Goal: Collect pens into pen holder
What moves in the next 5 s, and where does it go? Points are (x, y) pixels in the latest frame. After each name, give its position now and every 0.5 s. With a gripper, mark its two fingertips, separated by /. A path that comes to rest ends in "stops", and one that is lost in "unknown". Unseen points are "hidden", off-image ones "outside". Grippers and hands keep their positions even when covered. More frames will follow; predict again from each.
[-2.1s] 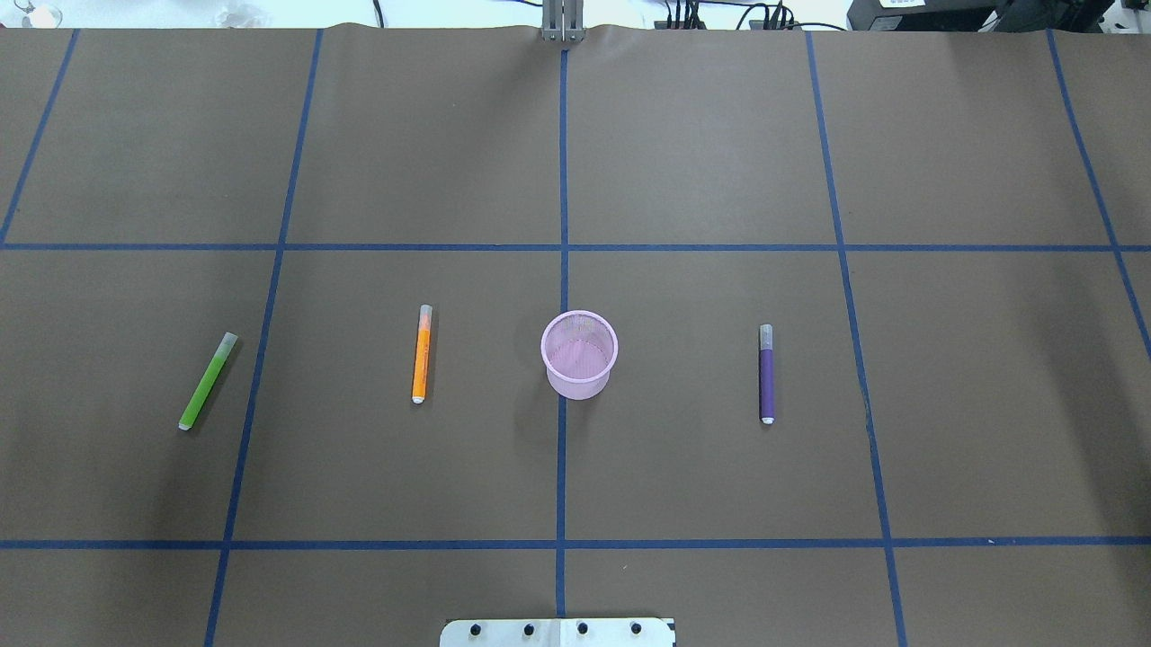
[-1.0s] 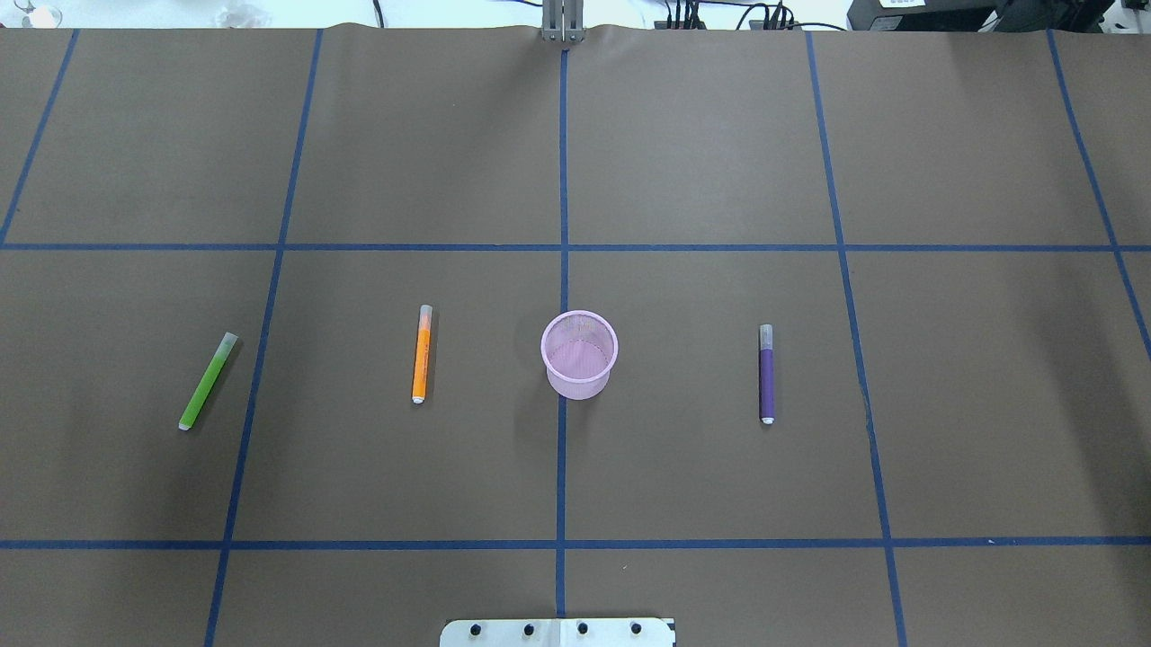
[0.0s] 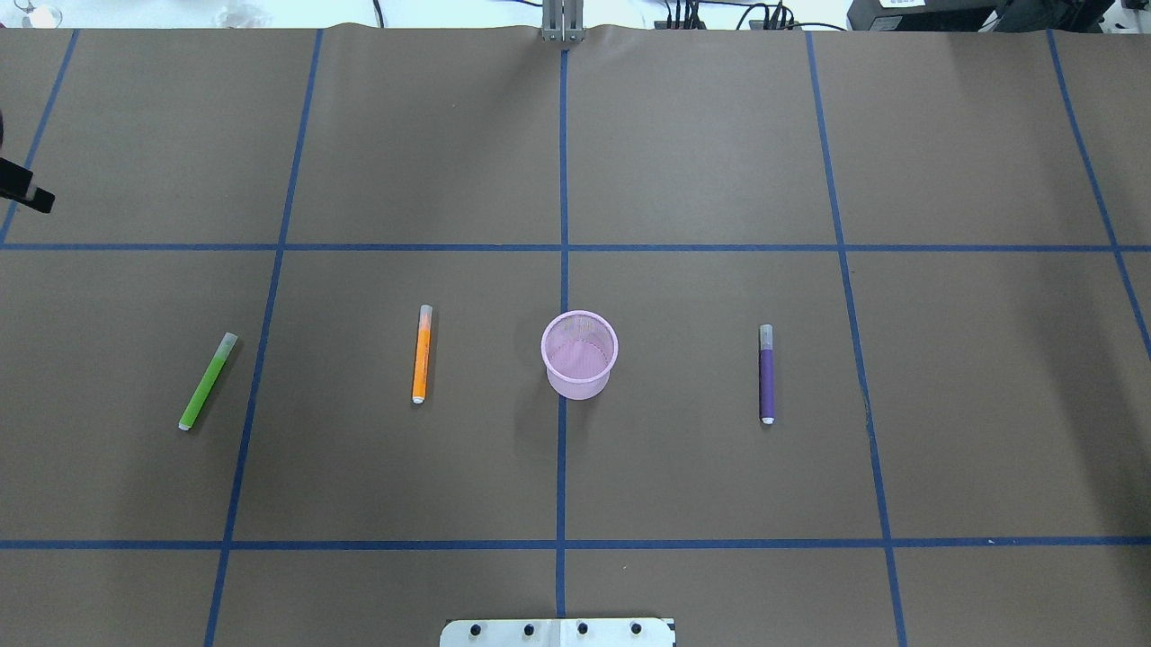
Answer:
robot's left gripper: outside/(51, 207) (92, 256)/(156, 274) (162, 299)/(222, 319) (180, 314)/(236, 334) (190, 324)/(244, 346) (191, 329)/(244, 351) (186, 334)/(239, 355) (196, 342)/(233, 357) (199, 342)/(233, 356) (202, 345)/(235, 359) (207, 350)/(236, 362)

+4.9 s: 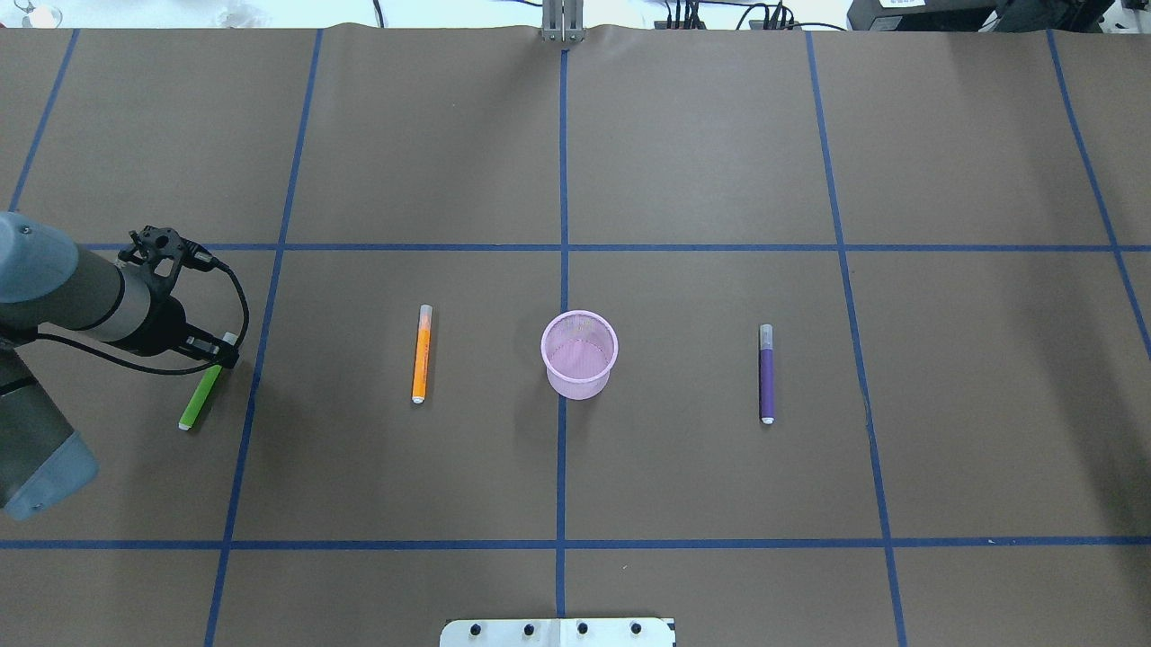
green pen: (207, 381) (207, 381) (207, 381) (205, 379) (207, 376) (211, 309) (233, 224) (256, 162) (271, 147) (281, 150) (296, 156)
robot's left gripper: (206, 349)/(236, 361) (207, 352)/(233, 363) (208, 354)/(232, 364) (217, 358)/(227, 362) (220, 357)/(230, 361) (223, 280)/(233, 283) (241, 199)/(252, 201) (258, 131)/(271, 132) (274, 116)/(287, 116) (282, 123)/(294, 123) (299, 129)/(312, 130)

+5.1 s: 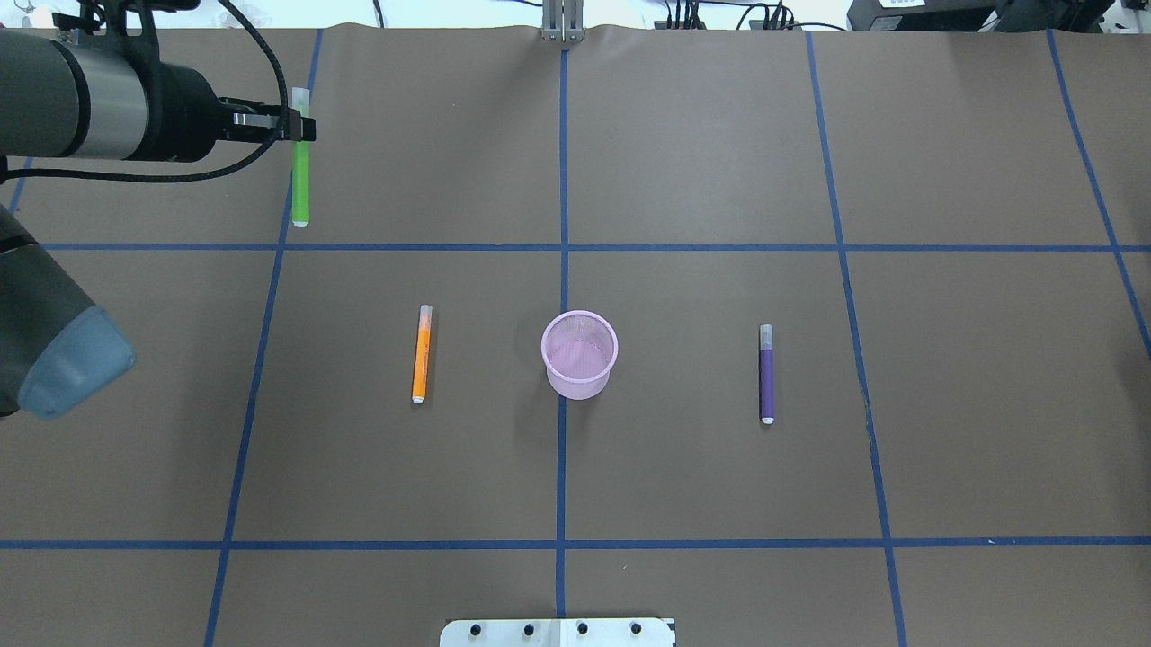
green pen: (300, 158) (302, 158) (302, 158) (302, 159) (302, 160) (350, 162) (458, 207) (500, 237) (535, 264) (566, 290) (573, 307)
robot's left gripper: (302, 129)/(314, 130) (303, 130)/(315, 131) (302, 130)/(315, 131) (302, 130)/(315, 131) (304, 132)/(316, 133) (347, 134)/(360, 135) (452, 176)/(466, 177) (536, 226)/(549, 226) (556, 245)/(568, 246) (560, 266)/(572, 266) (571, 298)/(583, 299)

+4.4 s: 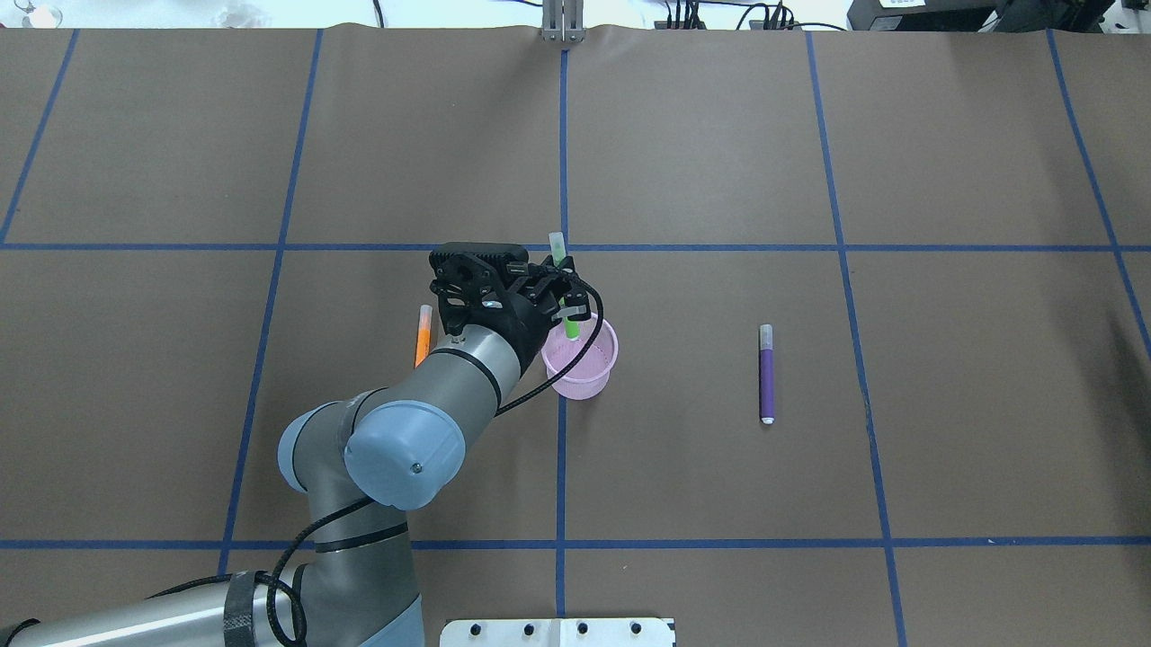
green pen: (565, 288) (572, 305) (579, 323) (586, 341) stops
yellow pen: hidden hidden hidden (1142, 192) (1105, 159) (1066, 123) (994, 121) (940, 132) (925, 136) (892, 151) (858, 165)
robot's left gripper: (559, 263)/(571, 264) (571, 296)/(583, 297) (562, 300)/(597, 304) (543, 276)/(614, 284) (473, 278)/(542, 282) (432, 298)/(501, 300) (414, 311)/(480, 315) (403, 314)/(467, 323) (405, 323)/(464, 330) stops
robot's right gripper: outside outside outside (1131, 182)/(1141, 182) (1102, 117)/(1113, 117) (1056, 100)/(1066, 100) (981, 109)/(991, 108) (927, 119)/(937, 118) (913, 125)/(923, 123) (896, 137)/(906, 135) (847, 154)/(857, 152)

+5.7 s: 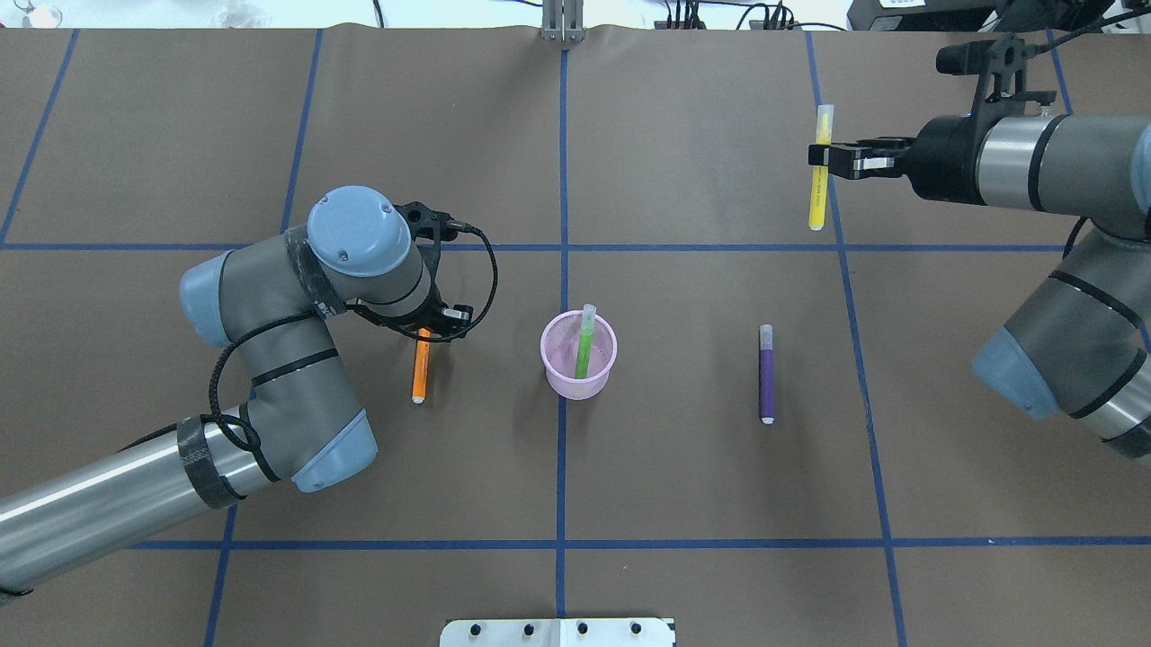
orange pen: (423, 354) (423, 354) (422, 351) (417, 334) (406, 286) (386, 242) (362, 206) (348, 189) (343, 175) (340, 153) (324, 112)
yellow pen: (820, 167) (810, 164) (800, 160) (785, 155) (749, 152) (645, 196) (579, 253) (561, 288) (563, 315) (569, 337) (572, 345)
robot's left gripper: (412, 329)/(451, 336) (415, 330)/(445, 335) (425, 332)/(437, 334) (420, 317)/(432, 318) (410, 267)/(423, 268) (387, 219)/(400, 219) (366, 182)/(379, 183) (348, 167)/(362, 167) (346, 158)/(359, 159) (341, 135)/(355, 135) (328, 80)/(343, 80)
robot's right gripper: (810, 156)/(820, 154) (797, 151)/(807, 149) (790, 150)/(800, 148) (776, 143)/(786, 141) (739, 139)/(750, 137) (632, 179)/(644, 176) (558, 248)/(570, 245) (548, 281)/(560, 277) (554, 299)/(567, 294) (527, 311)/(580, 292) (528, 283)/(597, 264)

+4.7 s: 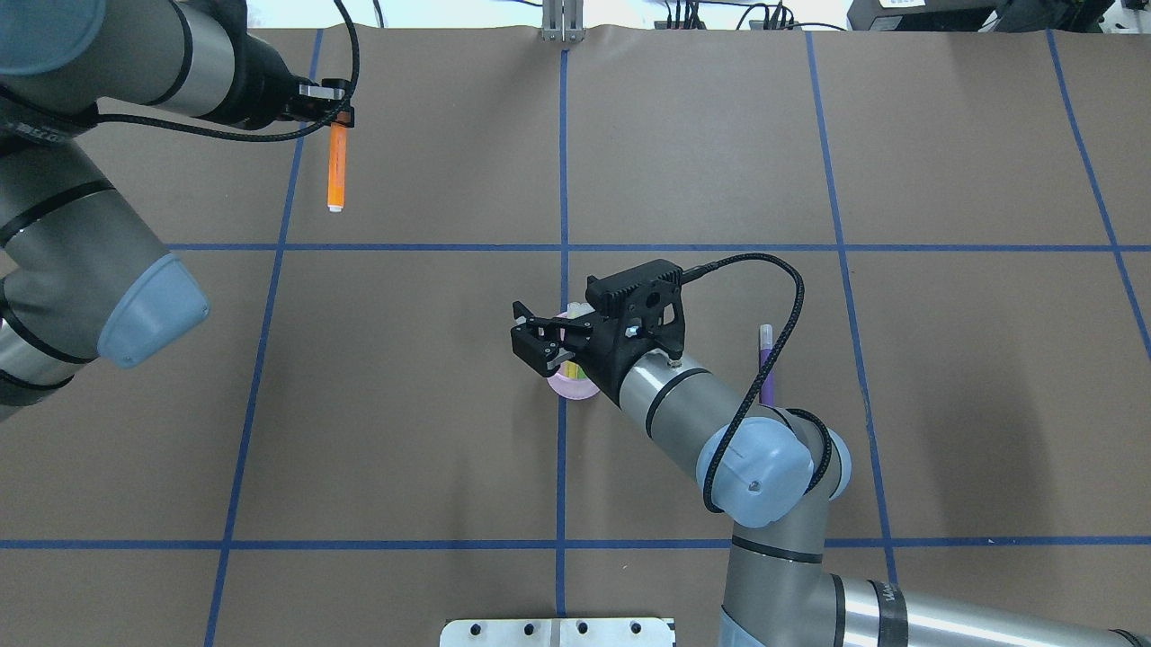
orange pen: (338, 144) (314, 87) (314, 106) (358, 139) (391, 161) (424, 182) (446, 200) (453, 213) (462, 226) (472, 240) (482, 253)
robot's left gripper: (338, 116)/(352, 116) (312, 55)/(326, 55) (306, 77)/(320, 75) (348, 111)/(362, 110) (390, 133)/(404, 132) (425, 154)/(439, 155) (437, 165)/(451, 166) (441, 173)/(455, 174) (454, 195)/(468, 197) (460, 204)/(473, 206) (476, 222)/(489, 224)
robot's right gripper: (519, 308)/(585, 285) (555, 253)/(624, 240) (678, 215)/(748, 221) (734, 249)/(806, 258) (737, 285)/(805, 291) (730, 310)/(796, 315) (737, 334)/(802, 341) (744, 349)/(788, 356) (749, 354)/(785, 360) (765, 359)/(778, 361) (763, 351)/(775, 353)

